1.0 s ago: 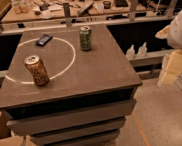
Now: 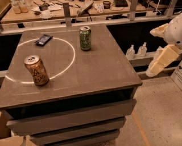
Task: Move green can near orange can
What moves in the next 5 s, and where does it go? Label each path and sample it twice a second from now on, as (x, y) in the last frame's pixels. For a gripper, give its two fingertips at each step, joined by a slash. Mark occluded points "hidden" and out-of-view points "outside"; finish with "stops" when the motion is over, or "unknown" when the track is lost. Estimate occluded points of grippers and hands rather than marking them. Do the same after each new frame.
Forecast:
robot gripper: (149, 74)/(151, 32) (132, 62)/(139, 30) (117, 51)/(127, 27) (115, 51)/(126, 27) (109, 50)/(124, 29) (102, 48)/(121, 30) (97, 43)/(115, 27) (88, 41)/(103, 25) (80, 42)/(94, 26) (79, 41)/(89, 30) (79, 40)/(86, 32)

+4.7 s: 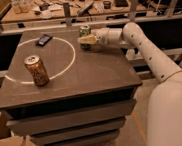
green can: (85, 37) (84, 37) (78, 39) (68, 42) (62, 48) (57, 54) (58, 60) (57, 62) stops
robot gripper: (79, 40)/(88, 31) (79, 39)/(85, 32) (72, 42)/(77, 34) (62, 47)/(67, 37) (56, 52)/(61, 42) (51, 58)/(57, 48) (51, 65)/(57, 53) (51, 67)/(57, 55) (52, 73)/(58, 55) (57, 76)/(66, 50) (71, 72)/(88, 42)

